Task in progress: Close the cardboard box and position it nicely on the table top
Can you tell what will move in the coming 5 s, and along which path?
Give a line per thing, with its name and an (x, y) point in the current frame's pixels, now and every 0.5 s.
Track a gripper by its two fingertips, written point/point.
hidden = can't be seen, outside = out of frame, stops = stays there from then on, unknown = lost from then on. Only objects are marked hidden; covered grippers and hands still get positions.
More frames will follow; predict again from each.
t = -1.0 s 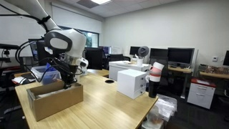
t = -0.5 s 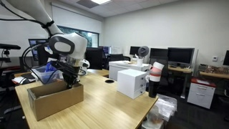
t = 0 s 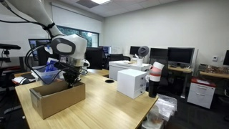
brown cardboard box: (58, 97) (63, 95) (67, 93) stops
gripper: (70, 88)/(69, 88) (73, 86)/(72, 86) (78, 84)/(77, 84) (83, 76)/(79, 75) (91, 70)/(82, 68) (95, 71)/(87, 72) (89, 79)/(82, 78) (85, 79)/(80, 75) stops

